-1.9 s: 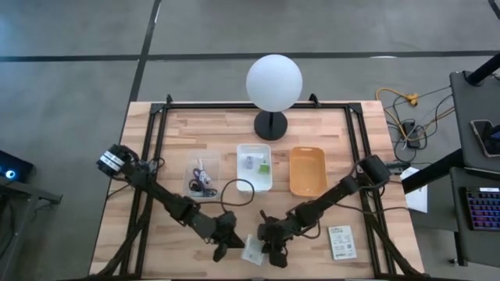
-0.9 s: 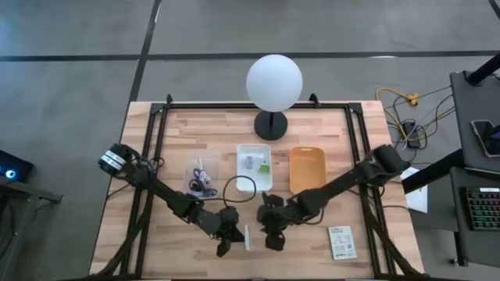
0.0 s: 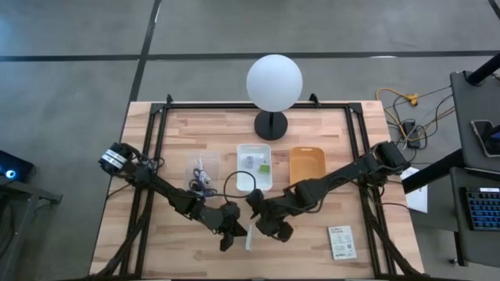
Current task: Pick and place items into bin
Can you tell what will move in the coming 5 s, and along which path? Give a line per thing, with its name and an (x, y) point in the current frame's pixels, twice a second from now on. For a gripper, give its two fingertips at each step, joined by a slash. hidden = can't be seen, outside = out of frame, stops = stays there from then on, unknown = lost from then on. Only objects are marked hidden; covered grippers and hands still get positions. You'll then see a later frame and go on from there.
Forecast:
white labelled box: (249, 237) (249, 237) (248, 237) (248, 237) (249, 231) (265, 212) (291, 187) (307, 173) (304, 176) stops
robot's left gripper: (247, 235)/(247, 235) (249, 231)/(249, 231) (251, 229)/(251, 229) (251, 230)/(251, 230) (246, 234)/(246, 234) (226, 220)/(226, 220) (208, 206)/(208, 206) (205, 203)/(205, 203) (206, 204)/(206, 204) (209, 206)/(209, 206) (211, 209)/(211, 209)
robot's right gripper: (258, 227)/(251, 219) (258, 230)/(250, 222) (258, 234)/(251, 225) (257, 238)/(251, 229) (254, 230)/(253, 229) (275, 206)/(276, 204) (313, 170)/(314, 169) (306, 172)/(307, 171) (309, 164)/(315, 157) (338, 201)/(340, 190) (352, 237)/(354, 235)

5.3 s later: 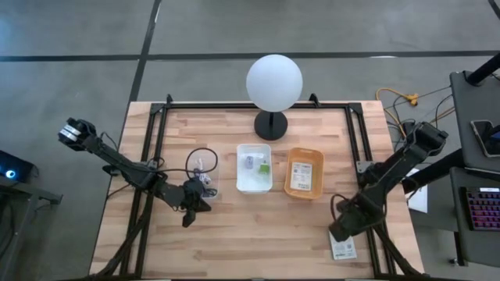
white labelled box: (342, 243) (342, 243) (286, 268) (295, 260) (295, 260) (295, 260) (294, 260) (288, 256) (276, 245) (271, 233) (270, 233)
robot's left gripper: (211, 209)/(211, 209) (210, 210)/(210, 210) (211, 209)/(211, 209) (215, 216)/(215, 216) (233, 234)/(231, 241) (269, 246)/(269, 247) (284, 256)/(284, 258) (276, 257)/(276, 258) (267, 238)/(267, 239) (259, 227)/(259, 228) (260, 229)/(260, 230)
robot's right gripper: (356, 236)/(356, 236) (355, 237)/(355, 237) (310, 235)/(310, 235) (323, 246)/(323, 246) (312, 263)/(316, 258) (323, 269)/(325, 260) (326, 271)/(328, 262) (307, 269)/(309, 260) (287, 268)/(288, 259) (286, 245)/(289, 238) (285, 229)/(287, 224)

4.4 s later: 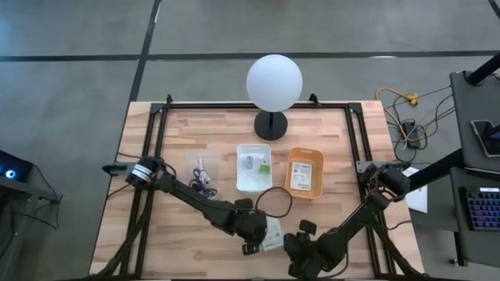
robot's left gripper: (260, 226)/(260, 227) (260, 229)/(261, 230) (259, 229)/(260, 230) (257, 228)/(257, 230) (256, 227)/(257, 228) (260, 228)/(261, 229) (260, 228)/(260, 229) (266, 229)/(267, 230) (267, 227)/(267, 229) (268, 233)/(269, 234) (269, 235)/(269, 237)
robot's right gripper: (288, 251)/(291, 243) (286, 229)/(288, 224) (282, 232)/(283, 226) (275, 232)/(275, 226) (272, 234)/(272, 228) (265, 231)/(265, 224) (268, 230)/(266, 223) (273, 220)/(269, 212) (298, 235)/(296, 224) (297, 235)/(298, 231) (289, 234)/(289, 232)

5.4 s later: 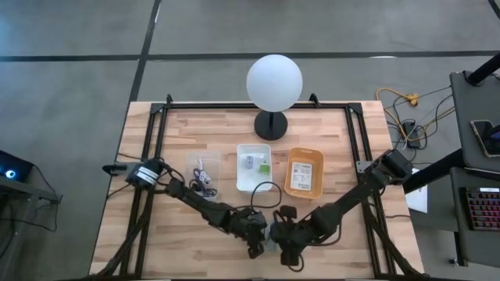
robot's right gripper: (275, 240)/(275, 237) (268, 237)/(268, 233) (266, 239)/(267, 232) (263, 234)/(268, 225) (261, 234)/(264, 226) (261, 239)/(265, 231) (271, 242)/(276, 235) stops

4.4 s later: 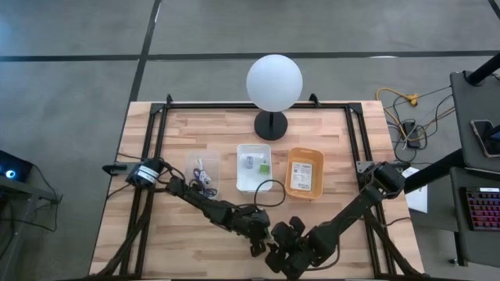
white labelled box: (270, 236) (269, 236) (268, 236) (268, 237) (277, 231) (287, 226) (297, 200) (305, 169) (299, 169) (300, 179) (300, 180)
robot's left gripper: (269, 234)/(269, 235) (269, 234)/(270, 236) (270, 234)/(270, 236) (270, 235)/(270, 236) (267, 235)/(267, 236) (261, 228)/(261, 229) (251, 218)/(251, 219) (248, 218)/(249, 219) (248, 218)/(248, 219) (247, 218)/(248, 219) (250, 214)/(250, 216)
robot's right gripper: (267, 243)/(272, 236) (267, 243)/(272, 235) (266, 235)/(272, 228) (267, 233)/(271, 228) (269, 228)/(270, 227) (284, 239)/(285, 238) (304, 194)/(305, 193) (302, 179)/(303, 179) (299, 178)/(300, 178) (305, 183)/(311, 183) (298, 202)/(303, 196)

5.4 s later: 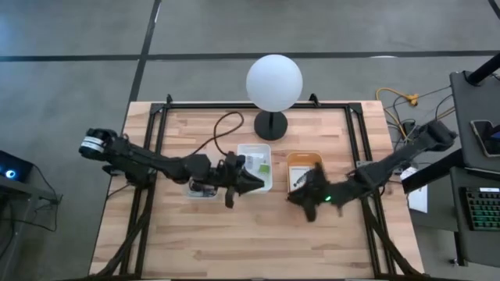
robot's left gripper: (263, 182)/(263, 184) (219, 153)/(219, 154) (201, 146)/(201, 147) (189, 153)/(189, 154) (191, 157)/(191, 158) (198, 163)/(198, 165) (194, 151)/(194, 152) (194, 152)/(194, 153) (197, 153)/(197, 154) stops
robot's right gripper: (284, 198)/(285, 195) (319, 161)/(320, 159) (327, 151)/(328, 149) (329, 158)/(328, 155) (322, 165)/(321, 162) (319, 167)/(319, 164) (321, 146)/(322, 144) (325, 133)/(327, 131) (325, 133)/(327, 131) (325, 133)/(327, 131) (321, 175)/(320, 171)

